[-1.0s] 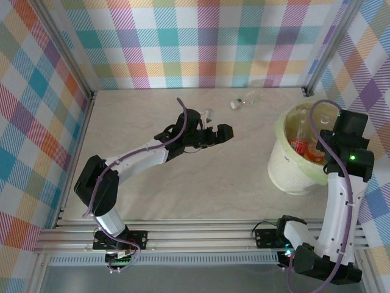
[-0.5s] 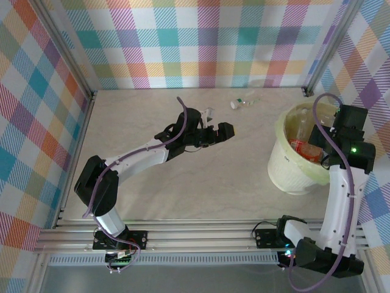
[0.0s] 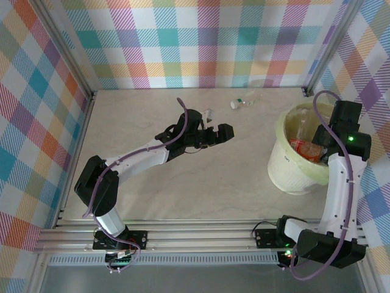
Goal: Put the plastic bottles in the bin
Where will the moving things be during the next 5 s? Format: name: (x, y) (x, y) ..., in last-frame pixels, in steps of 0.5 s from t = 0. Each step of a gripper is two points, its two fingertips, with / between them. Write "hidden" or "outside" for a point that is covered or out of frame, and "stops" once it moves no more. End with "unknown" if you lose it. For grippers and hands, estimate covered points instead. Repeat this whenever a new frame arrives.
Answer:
robot's left gripper: (219, 139)/(234, 134) (208, 136)/(224, 131) (189, 136)/(207, 130) (180, 140)/(198, 133) (167, 145)/(185, 136) (162, 149)/(180, 138) (157, 151)/(175, 140) (152, 151)/(170, 139) (151, 151)/(169, 139) (151, 152)/(169, 140) (155, 154)/(172, 142)
robot's right gripper: (326, 137)/(348, 145) (316, 122)/(342, 132) (271, 110)/(291, 115) (208, 117)/(227, 116) (197, 107)/(218, 107) (214, 105)/(233, 112) (225, 95)/(241, 104) (231, 100)/(243, 110) (237, 102)/(244, 109) (233, 112)/(239, 116) (226, 117)/(232, 119)

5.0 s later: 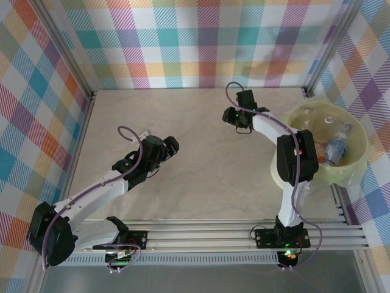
clear bottle with green neck band: hidden (221, 111) (236, 103) (279, 98) (334, 110) (339, 116) (332, 124) (328, 132) stops
robot's left gripper: (155, 154)/(172, 142) (167, 151)/(183, 140) (196, 140)/(210, 133) (212, 132)/(225, 128) (214, 133)/(227, 129) (216, 131)/(230, 126) (218, 131)/(232, 125) (214, 131)/(229, 126) (172, 126)/(192, 119) (123, 139)/(147, 128) (98, 159)/(119, 148)
robot's right gripper: (225, 117)/(232, 120) (217, 126)/(224, 126) (232, 122)/(240, 122) (271, 118)/(282, 119) (322, 130)/(334, 133) (330, 137)/(343, 140) (319, 140)/(347, 147) (305, 123)/(333, 132) (259, 115)/(280, 116) (224, 136)/(241, 134) (238, 144)/(258, 144)

